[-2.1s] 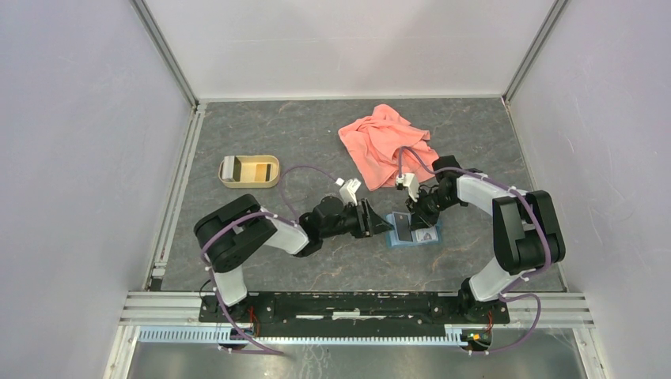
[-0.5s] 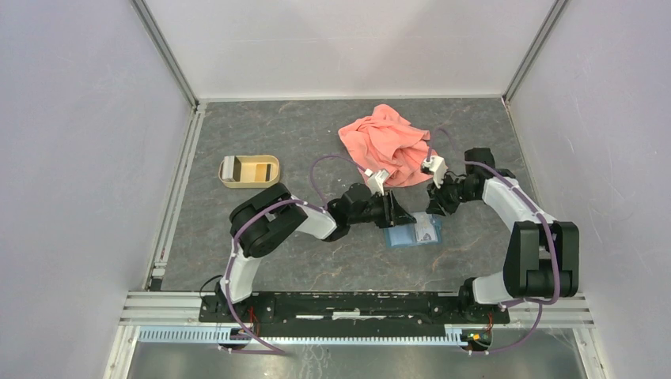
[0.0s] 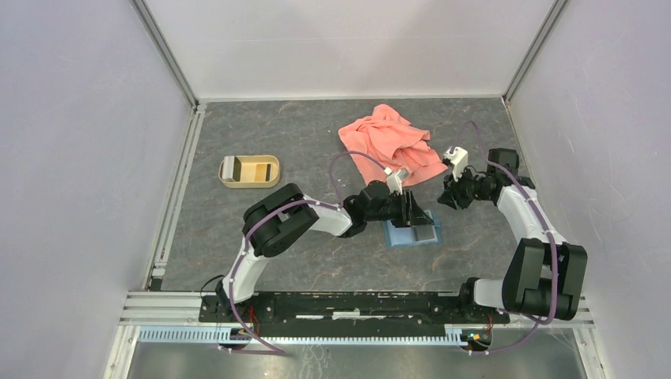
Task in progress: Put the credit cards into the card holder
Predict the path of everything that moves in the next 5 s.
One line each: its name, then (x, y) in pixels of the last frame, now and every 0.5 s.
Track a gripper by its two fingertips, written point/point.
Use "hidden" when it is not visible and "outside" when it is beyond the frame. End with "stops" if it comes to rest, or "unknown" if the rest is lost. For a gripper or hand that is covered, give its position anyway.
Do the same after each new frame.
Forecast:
robot's left gripper: (427, 223)/(433, 222) (395, 194)/(404, 198) (290, 164)/(319, 166) (226, 155)/(255, 154) (216, 161)/(241, 160) (215, 170)/(236, 169) (215, 171)/(235, 170) (218, 170)/(231, 169) (222, 168)/(228, 168) (228, 167)/(228, 167) (231, 165)/(231, 165)
robot's right gripper: (438, 199)/(441, 195) (431, 203)/(434, 198) (423, 202)/(427, 195) (402, 193)/(407, 174) (401, 206)/(406, 189) stops

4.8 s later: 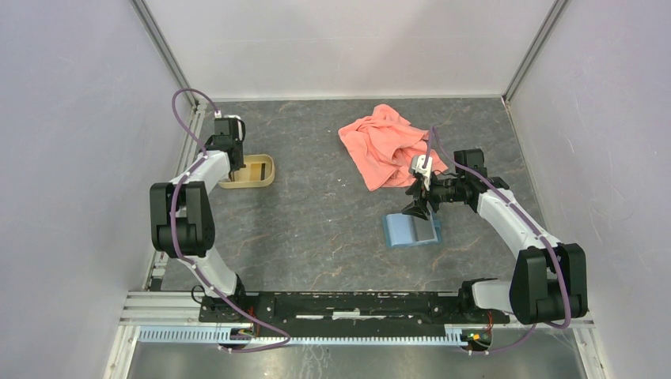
black credit card: hidden hidden (337, 192) (374, 208) (404, 225) (403, 225) (402, 226) (406, 225) stops
robot's left gripper: (230, 166)/(230, 166) (243, 159)/(243, 159) (296, 173)/(296, 173) (378, 214)/(378, 214) (400, 225)/(400, 225) (399, 224)/(399, 224) (397, 225)/(397, 225) (403, 224)/(403, 224) (406, 226)/(406, 226) (408, 226)/(408, 226) (409, 228)/(412, 225)
robot's right gripper: (402, 210)/(406, 193) (402, 211)/(406, 193) (404, 210)/(408, 192) (420, 203)/(427, 188) (426, 211)/(432, 201) (428, 219)/(430, 215) stops

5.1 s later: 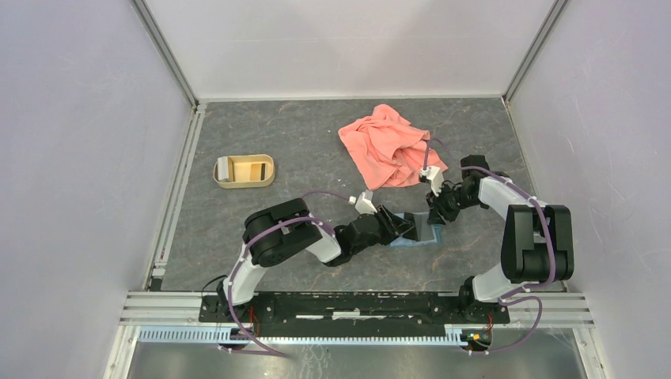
blue card holder: (414, 228) (414, 229) (413, 230) (411, 230) (406, 230) (402, 230) stops
black credit card: (411, 226) (411, 226) hidden hidden hidden (401, 227) (398, 228) stops
robot's right gripper: (427, 222)/(430, 218) (427, 223)/(429, 219) (427, 223)/(429, 219) (427, 223)/(429, 219) (427, 224)/(429, 220) (426, 224)/(428, 220) (423, 224)/(425, 220) (410, 222)/(411, 219) (404, 224)/(405, 222) stops

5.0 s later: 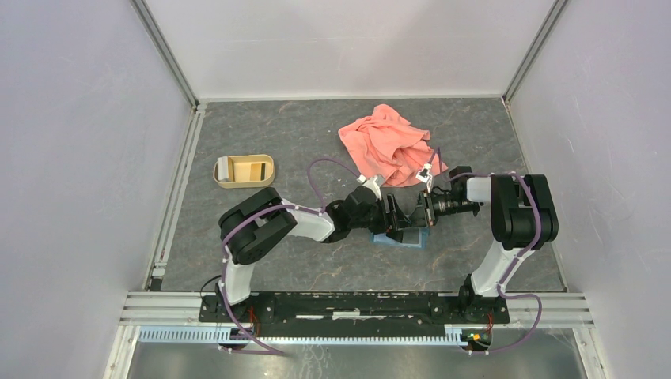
robot's left gripper: (398, 228)/(412, 225) (400, 226)/(413, 223) (398, 226)/(404, 226) (395, 221)/(395, 221) (396, 222)/(396, 222) (399, 230)/(399, 230) (392, 225)/(397, 231) (377, 227)/(383, 237) (390, 232)/(391, 233) (379, 237)/(379, 237) (388, 229)/(388, 229)
robot's right gripper: (402, 226)/(403, 226) (405, 223)/(405, 221) (413, 218)/(413, 215) (415, 212)/(417, 208) (410, 223)/(412, 207) (407, 231)/(405, 219) (404, 226)/(404, 226) (404, 226)/(404, 226) (404, 227)/(404, 227) (416, 219)/(417, 210) (418, 217)/(418, 216)

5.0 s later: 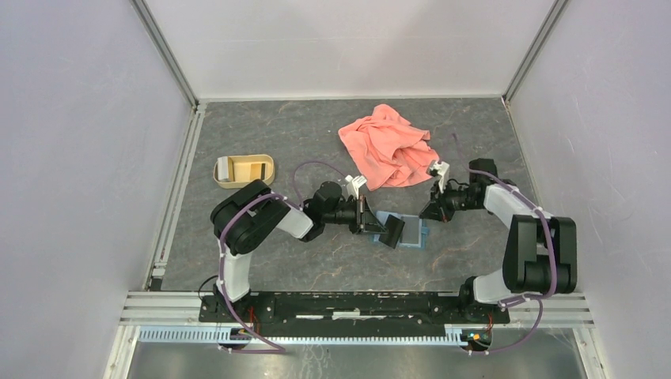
black credit card: (391, 230) (389, 227) (389, 227) (390, 226) (393, 228) (396, 228) (401, 230) stops
robot's left gripper: (387, 231)/(387, 231) (386, 228)/(386, 228) (386, 228)/(386, 228) (387, 227)/(387, 227) (390, 229)/(390, 229) (394, 228)/(394, 228) (400, 232)/(400, 232) (402, 233)/(402, 233) (402, 233)/(402, 233) (404, 234)/(404, 234) (409, 235)/(411, 233)
robot's right gripper: (419, 215)/(419, 214) (417, 222)/(417, 222) (416, 222)/(416, 222) (416, 222)/(416, 221) (416, 222)/(416, 221) (415, 222)/(416, 221) (415, 222)/(415, 222) (414, 222)/(415, 221) (434, 227)/(435, 225) stops

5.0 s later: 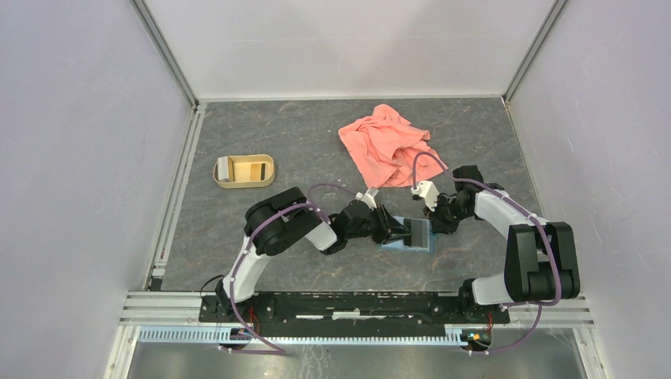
robot's left gripper: (409, 235)/(411, 233) (405, 235)/(410, 233) (404, 235)/(412, 233) (404, 235)/(412, 233) (404, 235)/(412, 233) (402, 234)/(410, 232) (396, 233)/(404, 231) (394, 233)/(401, 233) (395, 231)/(404, 233) (397, 235)/(405, 237) (404, 246)/(411, 247)
robot's right gripper: (432, 231)/(432, 229) (431, 230)/(432, 228) (424, 217)/(426, 212) (400, 211)/(402, 209) (397, 219)/(398, 218) (402, 221)/(403, 220) (402, 224)/(402, 223) (401, 223)/(402, 221) (414, 218)/(415, 215) (418, 225)/(418, 222) (419, 226)/(420, 224)

